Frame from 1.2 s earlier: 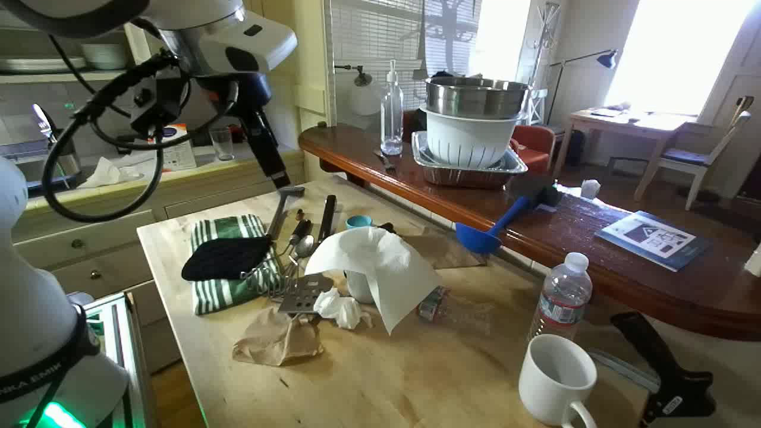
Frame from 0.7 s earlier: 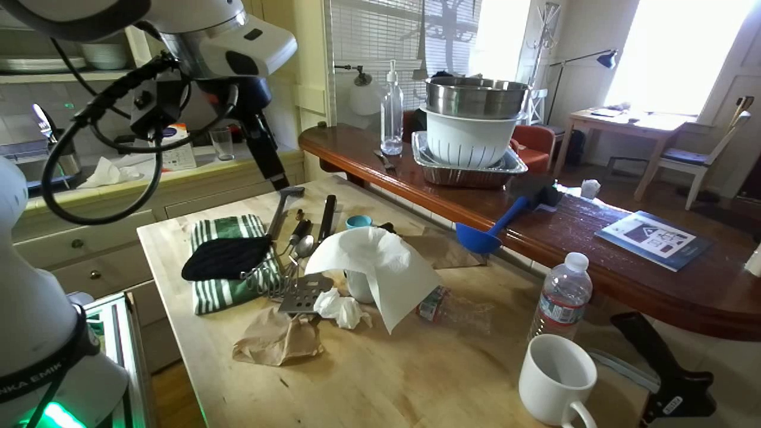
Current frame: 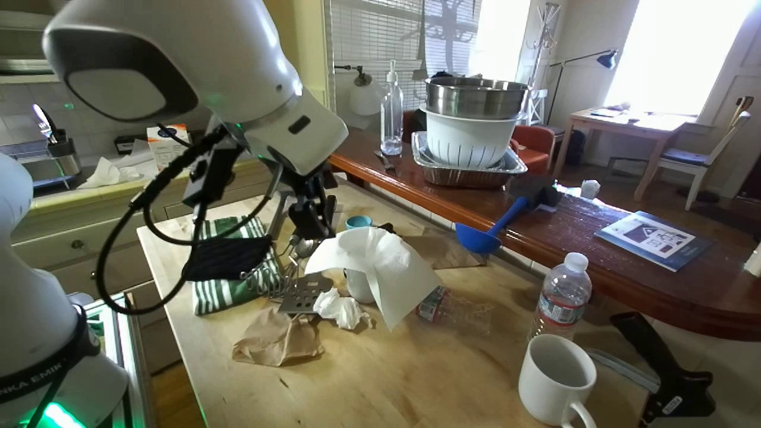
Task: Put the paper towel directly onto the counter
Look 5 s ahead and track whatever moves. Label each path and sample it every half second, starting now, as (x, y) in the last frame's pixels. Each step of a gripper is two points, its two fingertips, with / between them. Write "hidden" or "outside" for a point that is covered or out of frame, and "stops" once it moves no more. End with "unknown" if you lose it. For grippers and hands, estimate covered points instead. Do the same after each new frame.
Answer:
white paper towel: (378, 269) (377, 267) (376, 271) (376, 272) (376, 272) (376, 273) (377, 270) (377, 264) (388, 291) (414, 354) (425, 382)
gripper: (329, 235)/(331, 190) (337, 244)/(339, 198) (336, 252)/(344, 204) (339, 271)/(350, 221) (334, 292)/(348, 243) (341, 298)/(356, 250) (356, 293)/(364, 262) (367, 273)/(368, 270) (376, 277)/(376, 277) (381, 348)/(381, 347) (392, 358)/(392, 357)

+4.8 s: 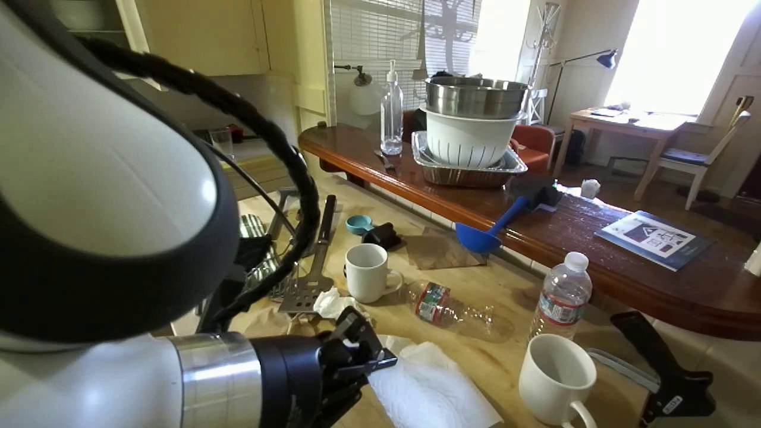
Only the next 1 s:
gripper: (387, 357)/(388, 357) (399, 372)/(399, 372) (374, 418)/(392, 386)

